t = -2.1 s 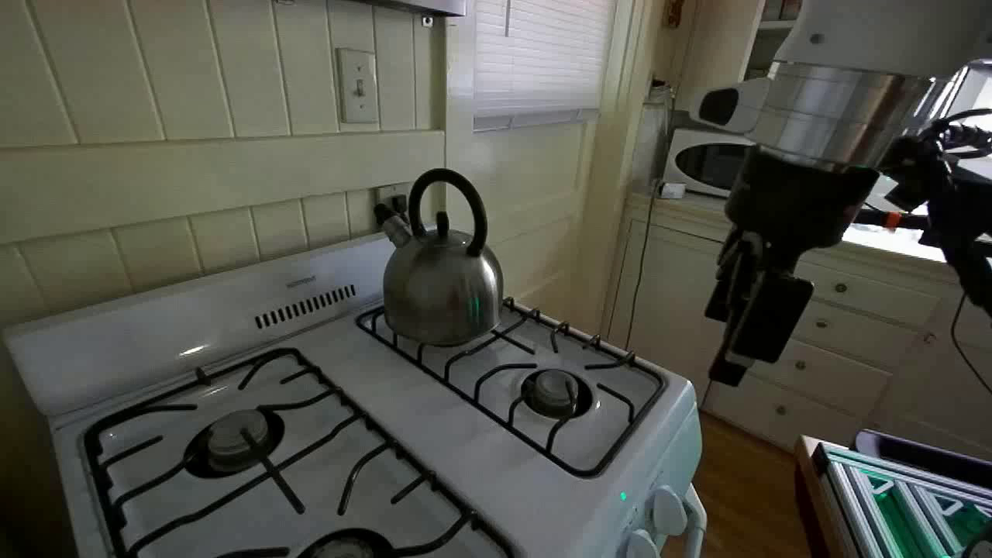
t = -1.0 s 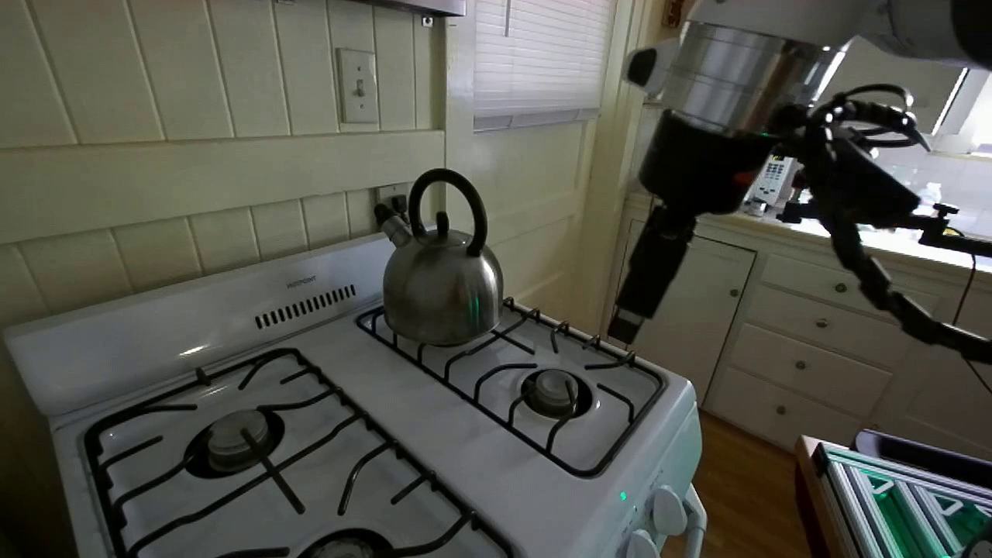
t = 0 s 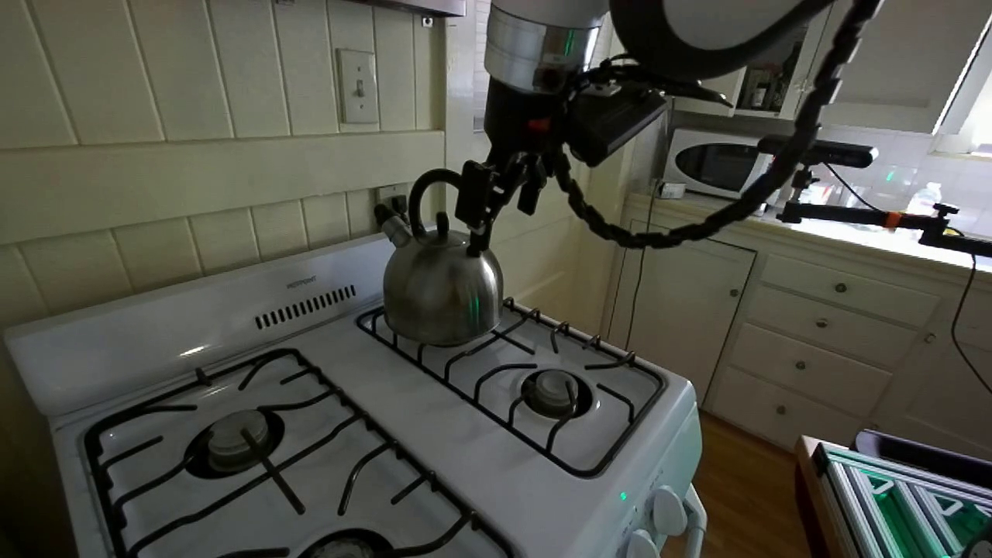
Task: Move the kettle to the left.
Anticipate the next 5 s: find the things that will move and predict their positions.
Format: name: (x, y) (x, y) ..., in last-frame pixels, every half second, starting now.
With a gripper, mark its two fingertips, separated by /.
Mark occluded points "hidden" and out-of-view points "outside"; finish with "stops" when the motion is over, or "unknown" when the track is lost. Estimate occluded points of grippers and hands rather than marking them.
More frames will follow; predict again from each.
stainless steel kettle: (442, 271) (442, 271) (442, 271) (442, 271) (441, 272) (438, 274) (436, 273) (425, 269) (405, 262) (380, 273) (335, 296)
gripper: (524, 211)/(481, 245) (511, 203)/(468, 231) (494, 195)/(450, 220) (481, 195)/(435, 218) (466, 202)/(437, 215) (454, 206)/(449, 208) (446, 204)/(441, 206) (428, 193)/(423, 195) (408, 180)/(403, 182) (373, 175)/(368, 177) (330, 176)/(324, 179)

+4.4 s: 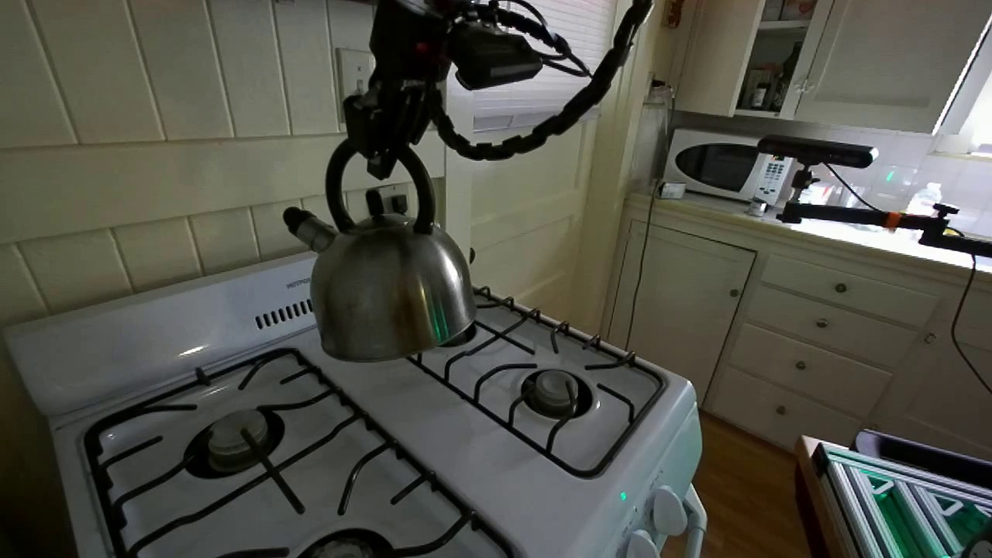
stainless steel kettle: (389, 268) (344, 291) (298, 315) (254, 340) (211, 371) (192, 383) (186, 382) (181, 378) (182, 376) (188, 376) (194, 375)
gripper: (381, 175)/(376, 177) (338, 176)/(333, 178) (292, 183)/(285, 186) (233, 214)/(225, 217) (185, 236)/(175, 240) (155, 245)/(146, 250) (145, 251)/(136, 256) (141, 251)/(131, 256) (139, 247)/(130, 252) (155, 237)/(138, 247) (170, 204)/(104, 239)

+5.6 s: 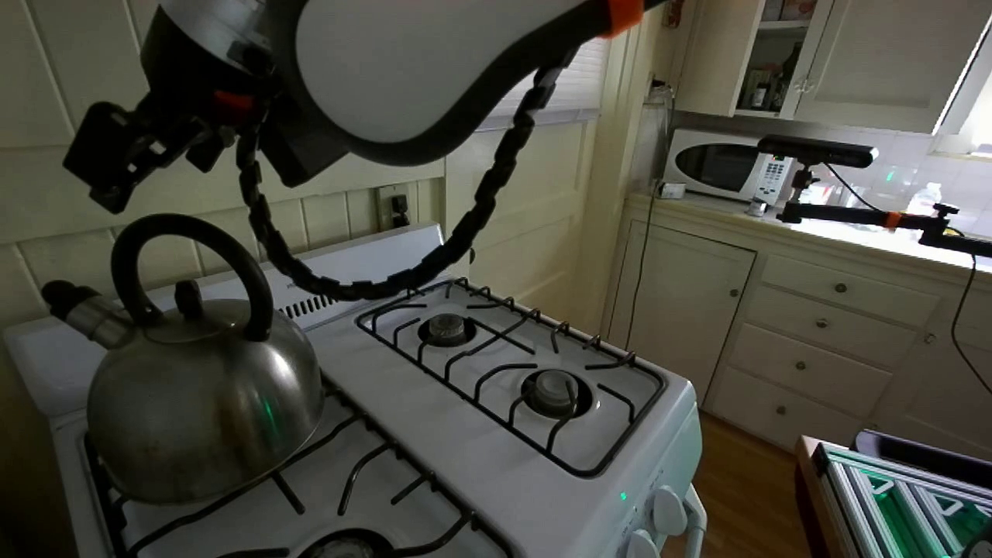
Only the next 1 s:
gripper: (192, 165)/(109, 204) (246, 136)/(174, 167) (344, 141)/(296, 172)

